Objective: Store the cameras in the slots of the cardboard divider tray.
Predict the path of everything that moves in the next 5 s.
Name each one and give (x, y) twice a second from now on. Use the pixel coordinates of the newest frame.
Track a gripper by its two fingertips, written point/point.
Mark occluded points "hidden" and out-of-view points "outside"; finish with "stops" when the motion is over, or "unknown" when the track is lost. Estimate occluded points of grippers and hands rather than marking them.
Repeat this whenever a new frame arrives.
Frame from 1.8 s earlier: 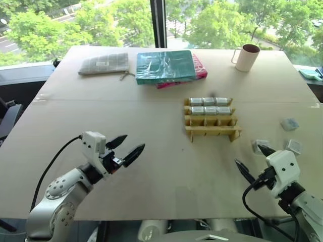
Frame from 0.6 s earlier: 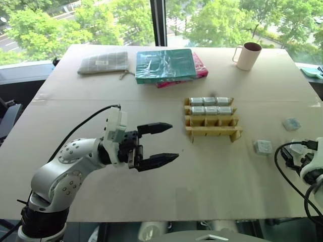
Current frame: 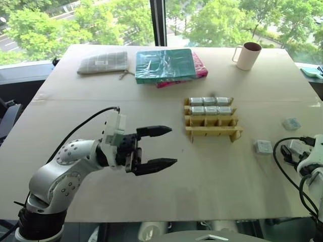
small wrapped silver camera: (298, 148) (296, 146) (251, 129) (212, 116) (208, 115) (210, 113) (206, 115) (204, 117) (202, 119) stops
left gripper: (172, 130)/(177, 160) (173, 130)/(177, 162) (189, 118)/(195, 134) (203, 111)/(211, 115) (206, 115)/(213, 118) (208, 111)/(213, 117) (205, 111)/(208, 120) (199, 110)/(202, 122) (193, 107)/(197, 122) (182, 113)/(187, 136) (184, 117)/(189, 139)
right gripper: (282, 146)/(307, 143) (285, 145)/(304, 142) (244, 134)/(256, 122) (209, 126)/(215, 106) (203, 126)/(210, 105) (232, 140)/(250, 114) (254, 153)/(278, 127) (257, 151)/(283, 130) (259, 147)/(286, 132) (260, 147)/(282, 138) (256, 145)/(273, 137)

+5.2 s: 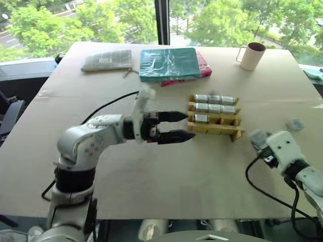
small wrapped silver camera: (259, 139) (211, 118) (209, 111) (216, 111) (222, 116) (220, 119) (219, 120) (217, 120) stops
small wrapped bluish camera: (296, 126) (293, 125) (294, 125) (296, 126) (300, 128) (299, 127) (298, 126) (296, 124) (295, 124) (272, 124) (233, 117)
left gripper: (188, 116)/(195, 135) (210, 115)/(217, 117) (207, 106)/(213, 107) (216, 104)/(220, 113) (223, 110)/(225, 119) (224, 106)/(227, 118) (229, 85)/(234, 106) (204, 96)/(215, 117) (200, 98)/(214, 118) (207, 99)/(220, 111) (218, 104)/(227, 106)
right gripper: (253, 144)/(269, 134) (203, 127)/(212, 108) (215, 129)/(233, 103) (249, 138)/(265, 112) (249, 140)/(267, 116) (251, 142)/(271, 119) (267, 131)/(290, 116) (286, 117)/(308, 115) (284, 121)/(304, 118) (262, 125)/(276, 115) (224, 125)/(234, 105)

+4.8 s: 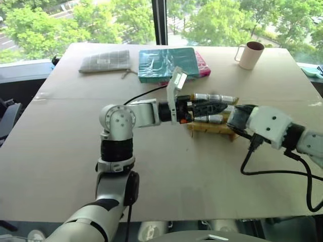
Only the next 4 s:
small wrapped silver camera: (201, 119) (202, 119) (202, 119) (203, 119) (206, 119) (209, 120) (207, 119) (207, 119) (204, 119)
small wrapped silver camera: (216, 119) (216, 120) (217, 120) (219, 120) (222, 121) (224, 121) (223, 121) (223, 120) (220, 120)
small wrapped bluish camera: (236, 119) (229, 115) (222, 110) (228, 106) (236, 112) (241, 117) (239, 120) (238, 122) (234, 122)
cardboard divider tray: (215, 118) (215, 118) (216, 118) (218, 119) (221, 120) (223, 120) (222, 120) (222, 119) (219, 119)
left gripper: (218, 103)/(228, 105) (218, 105)/(227, 108) (219, 107)/(227, 110) (226, 102)/(232, 109) (235, 106)/(239, 117) (240, 112)/(244, 122) (239, 115)/(241, 124) (255, 89)/(259, 109) (200, 77)/(212, 92)
right gripper: (227, 125)/(236, 106) (220, 125)/(232, 102) (213, 126)/(229, 98) (247, 136)/(265, 113) (259, 145)/(280, 124) (259, 146)/(281, 125) (258, 147)/(281, 127) (258, 148)/(282, 127) (256, 145)/(281, 127)

